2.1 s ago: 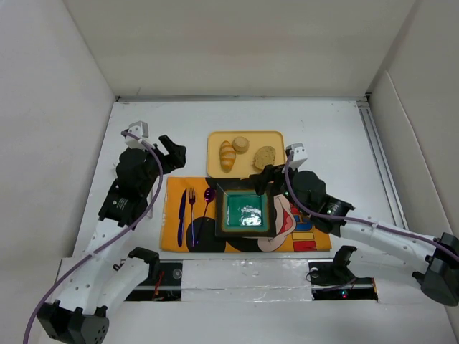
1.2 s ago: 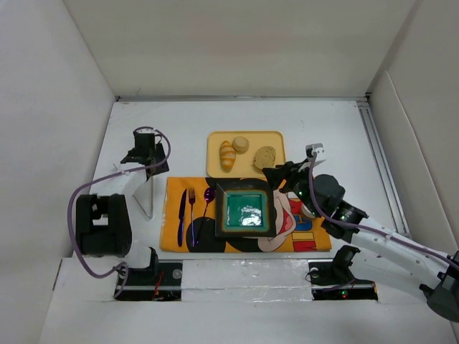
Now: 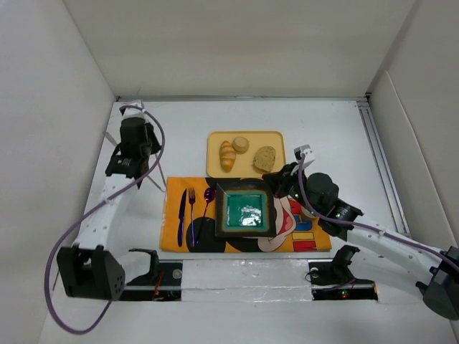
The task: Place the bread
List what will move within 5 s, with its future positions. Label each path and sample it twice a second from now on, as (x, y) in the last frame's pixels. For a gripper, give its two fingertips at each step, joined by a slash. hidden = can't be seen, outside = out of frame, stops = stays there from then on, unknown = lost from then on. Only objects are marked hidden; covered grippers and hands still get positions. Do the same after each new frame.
metal tongs: (142, 156) (181, 148) (193, 153) (195, 160) (194, 162) (198, 157) (215, 153) (236, 163) (241, 174) (240, 173) (243, 175)
robot's left gripper: (152, 138)/(154, 138) (195, 138)/(196, 139) (196, 149)/(196, 150) (201, 153)/(201, 153) (200, 157)/(200, 158) (190, 160)/(196, 177) (183, 163)/(196, 172) (171, 173)/(187, 176) (173, 175)/(189, 179) stops
robot's right gripper: (262, 175)/(262, 175) (230, 187)/(241, 177) (204, 210)/(207, 195) (188, 199)/(191, 184) (187, 199)/(187, 190) (199, 196)/(199, 189) (213, 184)/(217, 180) (245, 193)/(252, 191) (245, 199)/(256, 195) (247, 199)/(259, 195) (248, 196)/(254, 194)

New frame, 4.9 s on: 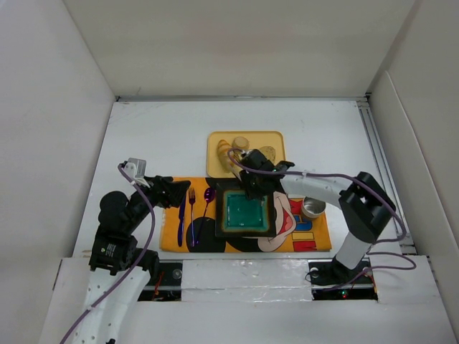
metal tongs: (242, 172) (254, 200) (257, 218) (254, 194) (252, 173) (252, 196) (251, 219) (254, 236) (259, 218) (264, 194) (267, 180)
striped croissant: (227, 155) (234, 178) (235, 194) (232, 201) stops
small round bun: (240, 144) (240, 144) (240, 144) (240, 144) (238, 153) (232, 177) (226, 201) (226, 216) (227, 219) (227, 221) (227, 223)
robot's right gripper: (247, 196)/(254, 194) (262, 223)/(268, 220) (265, 248)/(271, 245) (255, 225)/(267, 221) (256, 185)/(268, 182) (254, 180)/(261, 178) (251, 215)/(258, 212) (263, 260)/(269, 256) (259, 256)/(268, 251) (268, 217)/(277, 215) (269, 203)/(279, 200)

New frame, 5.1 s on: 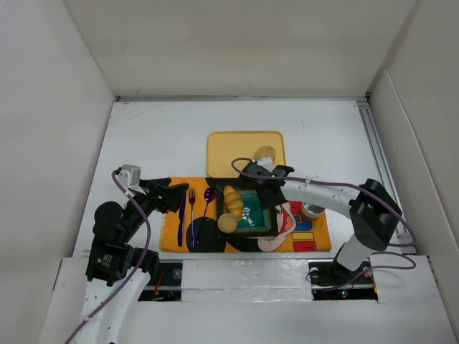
metal tongs: (267, 179) (267, 179) (268, 181) (274, 222) (273, 223) (269, 202) (315, 144) (326, 153) (332, 153) (336, 156) (337, 156)
bread slice: (264, 158) (267, 156) (258, 151) (257, 193) (257, 205) (254, 207) stops
robot's right gripper: (270, 204)/(279, 201) (277, 204)/(281, 202) (272, 208)/(276, 206) (282, 251)/(286, 250) (277, 258)/(283, 256) (269, 230)/(277, 228) (311, 162)/(320, 163) (319, 175)/(325, 176) (328, 173)/(341, 175) (326, 167)/(349, 170) (289, 136)/(310, 134)

